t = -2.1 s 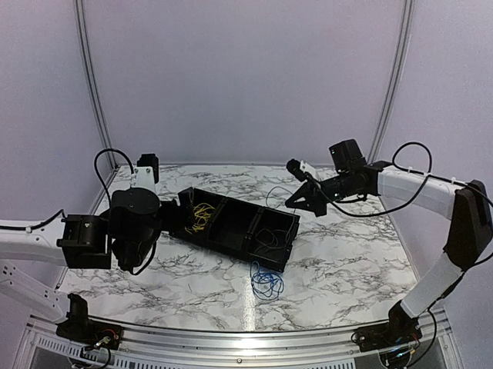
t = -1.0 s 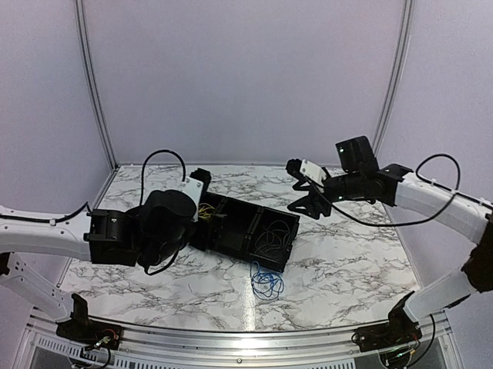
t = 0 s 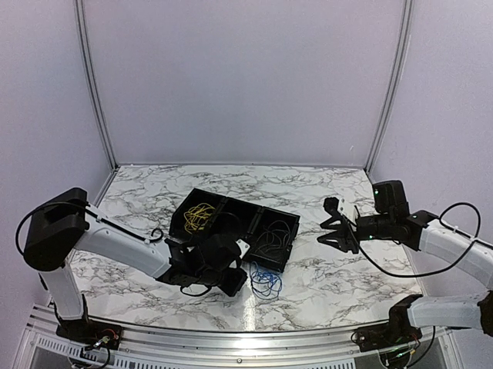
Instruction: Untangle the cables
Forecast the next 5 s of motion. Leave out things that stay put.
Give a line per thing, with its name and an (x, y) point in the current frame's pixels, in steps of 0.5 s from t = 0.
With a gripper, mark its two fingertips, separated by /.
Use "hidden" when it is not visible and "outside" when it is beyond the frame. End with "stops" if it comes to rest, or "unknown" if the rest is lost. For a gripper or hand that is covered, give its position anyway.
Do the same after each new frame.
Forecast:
blue cable: (266, 281) (268, 281) (270, 282) (270, 277) (265, 262) (268, 265) (270, 266) (270, 264) (268, 256) (268, 232) (293, 206)
blue cable: (265, 283) (267, 283) (269, 284) (269, 280) (264, 269) (267, 270) (268, 271) (265, 270) (260, 269) (253, 274) (254, 270)
robot's left gripper: (243, 278)/(246, 279) (242, 261)/(252, 268) (253, 273)/(261, 277) (256, 275)/(257, 276) (250, 260)/(251, 260) (257, 258)/(257, 259) (261, 257)/(261, 257) (258, 255)/(264, 259) (259, 253)/(261, 254) (250, 260)/(251, 260) (244, 266)/(248, 268)
robot's right gripper: (319, 239)/(322, 226) (319, 241)/(322, 229) (320, 239)/(323, 224) (319, 242)/(324, 228) (294, 229)/(294, 212) (274, 251)/(272, 239) (270, 256)/(267, 245) (267, 252)/(267, 252) (269, 249)/(269, 249) (279, 206)/(279, 206) (306, 162)/(306, 161)

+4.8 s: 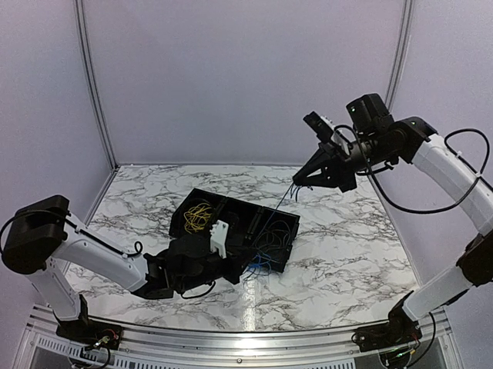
blue cable: (277, 214) (327, 186) (317, 221) (301, 231) (303, 235) (297, 232) (294, 230) (295, 229) (296, 231) (296, 233) (294, 235)
blue cable: (257, 268) (245, 274) (242, 276) stops
robot's left gripper: (253, 251)/(255, 252) (235, 280)/(237, 281) (212, 243)/(227, 252) (261, 218)/(278, 232) (284, 227)/(297, 238) (290, 227)/(290, 227) (284, 218)/(284, 218) (287, 218)/(288, 218) (290, 221)/(290, 221) stops
robot's right gripper: (296, 181)/(296, 181) (317, 152)/(316, 152) (309, 183)/(309, 183) (304, 200)/(303, 199) (305, 199)/(304, 199) (309, 201)/(305, 190) (317, 215)/(315, 203) (307, 219)/(305, 209) (308, 207)/(302, 195) (294, 231)/(287, 218) (288, 222)/(287, 216)

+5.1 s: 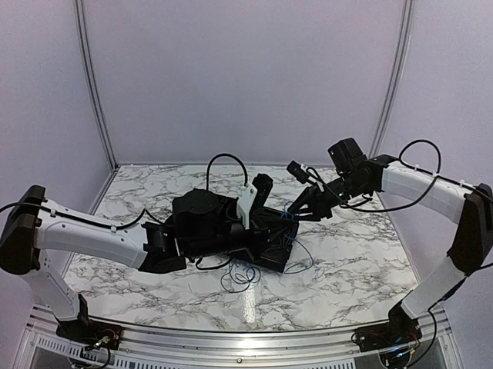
blue cable: (293, 236) (281, 224) (274, 220) (265, 217) (256, 211) (281, 182) (278, 180) (266, 191) (257, 190) (246, 189) (240, 202)
robot's left gripper: (291, 223)/(292, 223) (268, 203)/(268, 203) (260, 205)/(260, 205) (231, 202)/(231, 202) (224, 200)/(224, 201) (253, 142)/(253, 142) (244, 140)/(244, 140) (256, 159)/(256, 159) (252, 158)/(253, 158) (229, 147)/(229, 148) (241, 179)/(241, 179)
robot's right gripper: (289, 217)/(290, 212) (317, 203)/(321, 201) (323, 202)/(323, 202) (339, 197)/(339, 197) (335, 200)/(336, 200) (334, 209)/(336, 199) (341, 231)/(339, 211) (347, 197)/(350, 177) (344, 216)/(354, 203) stops

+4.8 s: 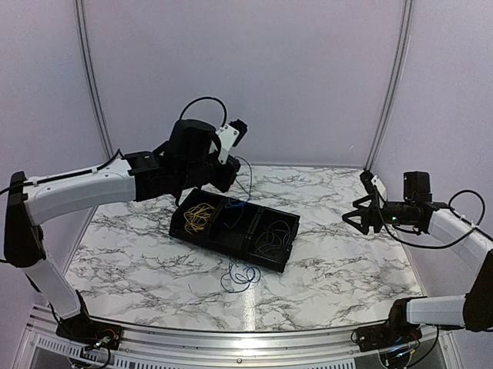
blue cable: (240, 197) (241, 213) (238, 226) stops
blue cable: (241, 277) (241, 277) (241, 277) (241, 277) (241, 277) (241, 277) (241, 277) (241, 274) (250, 262) (257, 253) (258, 252)
robot's left gripper: (236, 163)/(236, 163) (235, 183)/(235, 183) (233, 205)/(234, 205) (235, 210)/(240, 213) (223, 194)/(236, 201) (217, 246)/(230, 255) (221, 271)/(232, 278) (230, 268)/(230, 269) (235, 246)/(235, 246) (253, 230)/(254, 231) (249, 236)/(250, 237)
robot's right gripper: (343, 217)/(354, 205) (344, 217)/(354, 204) (344, 218)/(354, 205) (344, 218)/(354, 205) (344, 218)/(354, 205) (344, 218)/(354, 205) (345, 220)/(356, 205) (346, 220)/(356, 206) (326, 215)/(328, 198) (283, 252)/(278, 233) (272, 257)/(270, 250)

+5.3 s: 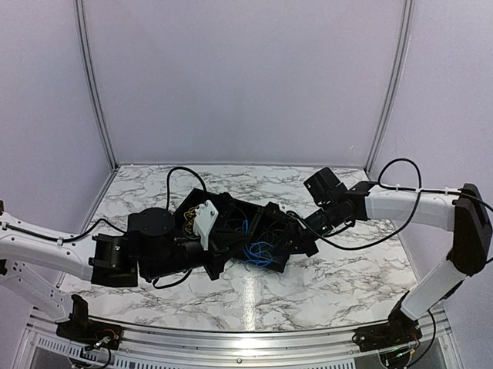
blue cable: (258, 252) (257, 247) (263, 232) (267, 233) (271, 236) (264, 233) (256, 226) (252, 217) (249, 206) (232, 214) (215, 223)
robot's left gripper: (249, 237)/(250, 238) (203, 279)/(203, 279) (191, 275)/(200, 282) (233, 233)/(245, 241) (268, 223)/(280, 230) (268, 238)/(268, 238) (190, 252)/(190, 252) (164, 240)/(164, 240) (147, 230)/(147, 230) (137, 200)/(137, 200) (149, 184)/(150, 184)
robot's right gripper: (272, 254)/(272, 254) (285, 218)/(285, 218) (291, 207)/(291, 207) (292, 210)/(292, 210) (292, 213)/(292, 213) (297, 205)/(297, 205) (305, 186)/(305, 186) (310, 187)/(310, 187) (317, 182)/(317, 182) (287, 188)/(287, 188) (249, 208)/(251, 205)

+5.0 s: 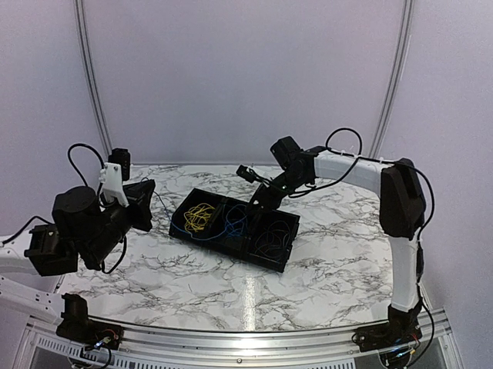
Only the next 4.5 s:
blue cable: (213, 224) (225, 232) (233, 226) (234, 231) (232, 237) (229, 243) (226, 246) stops
robot's left gripper: (153, 183)/(153, 184) (198, 178)/(198, 178) (232, 155)/(233, 155) (241, 185)/(242, 186) (237, 208)/(237, 208) (231, 210)/(240, 214) (208, 203)/(221, 208) (188, 239)/(202, 243) (190, 260)/(201, 262) (200, 260)/(203, 260)
robot's right gripper: (248, 212)/(251, 207) (296, 195)/(302, 183) (342, 216)/(357, 193) (351, 213)/(366, 191) (350, 213)/(365, 192) (349, 214)/(364, 192) (349, 214)/(364, 192) stops

